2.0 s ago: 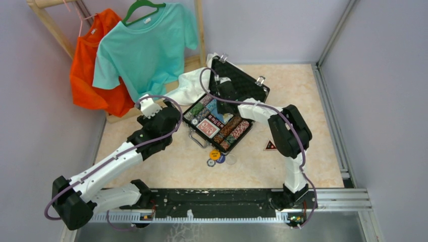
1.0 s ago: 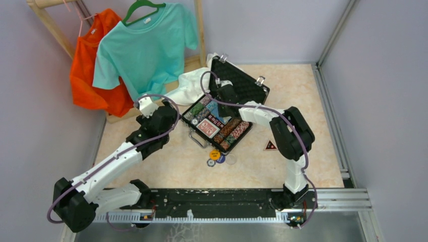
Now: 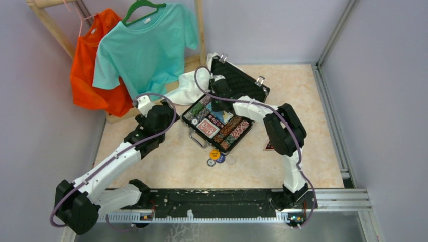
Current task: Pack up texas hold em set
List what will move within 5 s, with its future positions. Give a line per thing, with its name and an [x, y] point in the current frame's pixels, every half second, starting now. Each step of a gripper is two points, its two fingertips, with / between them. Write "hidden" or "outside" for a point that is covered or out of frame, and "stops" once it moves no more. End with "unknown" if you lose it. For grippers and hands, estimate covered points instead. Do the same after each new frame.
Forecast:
robot's left gripper: [156, 120]/[172, 110] [157, 121]/[173, 111] [156, 122]/[172, 112] [161, 120]/[177, 110] [166, 103]/[181, 97] [172, 107]/[187, 103] [174, 116]/[187, 112] [174, 121]/[187, 117] [171, 124]/[186, 119] [163, 121]/[178, 115] [167, 131]/[184, 127]
robot's right gripper: [213, 108]/[213, 108] [213, 108]/[213, 108] [215, 112]/[215, 112] [219, 113]/[221, 113] [240, 124]/[246, 123] [255, 123]/[262, 124] [253, 118]/[258, 119] [255, 113]/[260, 113] [256, 109]/[261, 109] [227, 127]/[233, 125] [227, 156]/[240, 151]

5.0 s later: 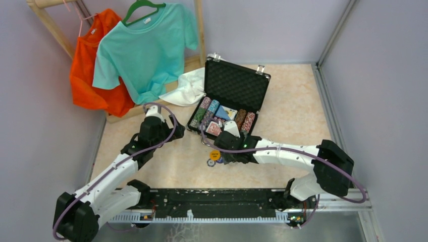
robot's right gripper: [227, 156]/[240, 151] [226, 161]/[239, 156] [229, 161]/[239, 157] [230, 161]/[239, 158] [223, 150]/[232, 147] [219, 127]/[228, 124] [217, 117]/[229, 113] [211, 139]/[224, 132] [211, 162]/[223, 154] [206, 160]/[218, 153] [204, 157]/[215, 151]

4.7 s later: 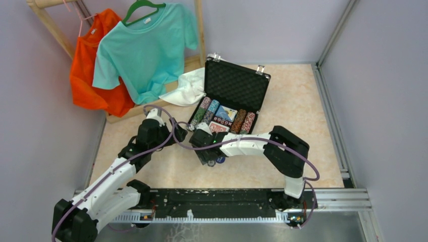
yellow blind button: hidden hidden [211, 156] [218, 139] [226, 116] hidden [229, 113] stops
robot's right gripper: [205, 159]/[217, 152] [205, 157]/[214, 152] [206, 156]/[214, 152] [209, 148]/[217, 143] [220, 116]/[229, 113] [221, 113]/[235, 110] [218, 142]/[231, 136] [214, 160]/[227, 153] [214, 158]/[224, 153] [215, 157]/[225, 153] [221, 160]/[233, 154]

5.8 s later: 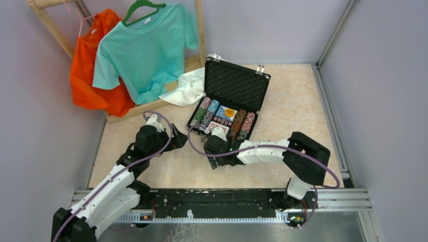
robot's right gripper: [215, 162]/[229, 155] [215, 161]/[228, 155] [218, 161]/[228, 156] [220, 161]/[228, 157] [219, 156]/[227, 152] [219, 129]/[227, 126] [221, 125]/[235, 121] [254, 144]/[270, 143] [264, 146]/[278, 148] [285, 139]/[286, 140] [283, 149]/[284, 149]

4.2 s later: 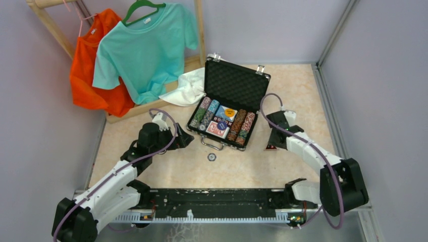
black and red triangular marker: [270, 146] [270, 146] [270, 146] [260, 145] stops
robot's right gripper: [275, 142]/[281, 144] [285, 142]/[286, 142] [282, 149]/[282, 149] [268, 144]/[268, 144] [257, 135]/[270, 140] [253, 138]/[267, 142] [253, 139]/[265, 142] [252, 140]/[267, 143] stops

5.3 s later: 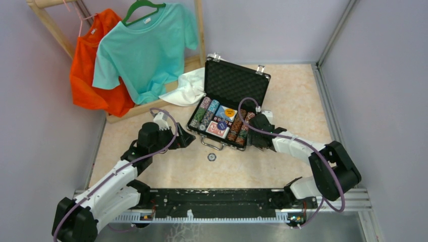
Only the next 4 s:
black and red triangular marker: [260, 145] [260, 144] [256, 137] [251, 127] hidden [229, 112] stops
robot's left gripper: [182, 138]/[195, 137] [181, 138]/[195, 137] [181, 138]/[195, 137] [181, 138]/[194, 136] [179, 139]/[193, 137] [184, 145]/[198, 144] [203, 152]/[218, 156] stops
robot's right gripper: [251, 142]/[264, 143] [251, 143]/[263, 144] [250, 134]/[262, 135] [238, 118]/[250, 118] [224, 112]/[236, 111] [224, 108]/[238, 107] [245, 112]/[260, 113] stops

